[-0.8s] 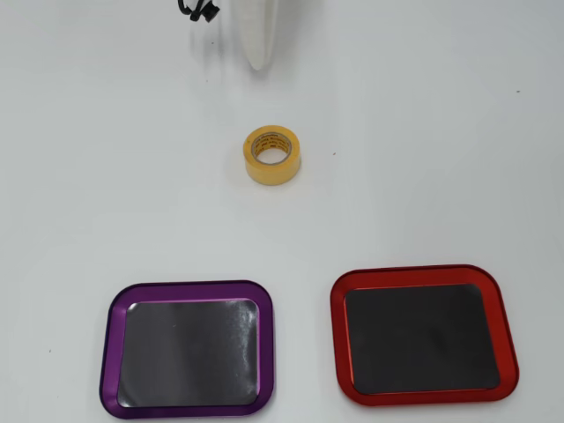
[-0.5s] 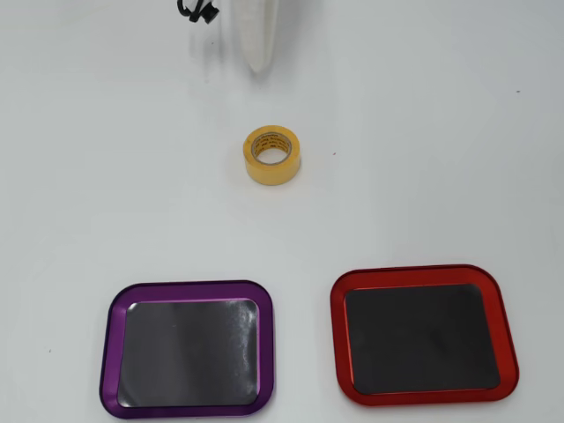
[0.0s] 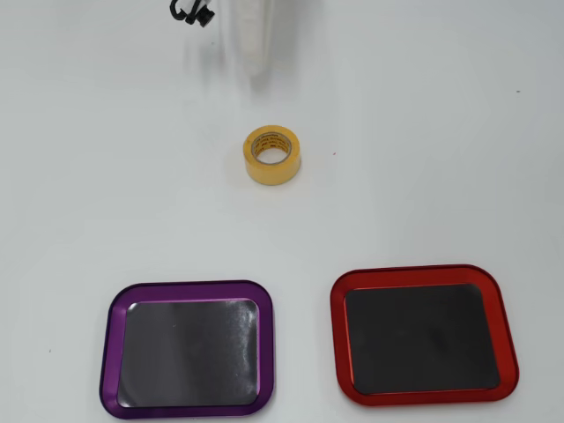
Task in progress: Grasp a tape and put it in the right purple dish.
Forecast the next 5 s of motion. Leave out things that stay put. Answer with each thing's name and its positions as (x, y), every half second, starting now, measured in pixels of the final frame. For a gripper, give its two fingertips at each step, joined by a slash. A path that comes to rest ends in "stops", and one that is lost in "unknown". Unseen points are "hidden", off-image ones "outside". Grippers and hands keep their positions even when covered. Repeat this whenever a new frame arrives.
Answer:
yellow tape roll: (271, 155) (271, 155) (271, 155) (265, 157) (250, 160) (243, 161) (244, 161) (244, 161) (246, 142) (257, 101) (262, 155)
gripper: (252, 74)/(251, 74) (242, 55)/(242, 59) (257, 94)/(261, 109) (299, 117)/(306, 133) (280, 132)/(284, 149) (276, 121)/(280, 137) (249, 127)/(251, 143) (249, 144)/(251, 161) (251, 147)/(251, 148) (262, 88)/(262, 88) (267, 132)/(267, 132)

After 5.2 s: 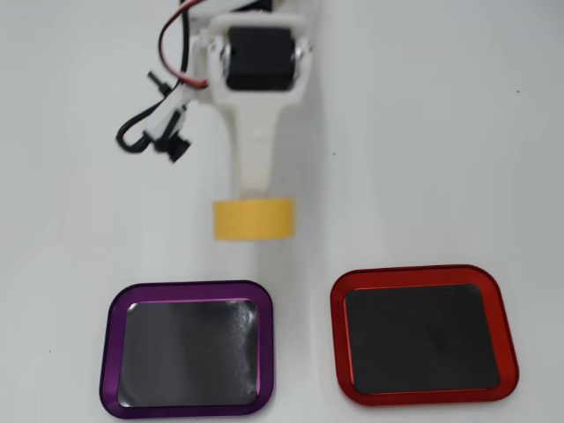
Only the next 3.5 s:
yellow tape roll: (254, 219) (196, 300) (211, 351) (217, 371) stops
gripper: (242, 225)/(242, 225) (195, 300)/(195, 300) (204, 296)/(204, 297) (205, 276)/(206, 286) (201, 54)/(191, 50) outside (254, 62)/(248, 65) (260, 70)/(257, 75)

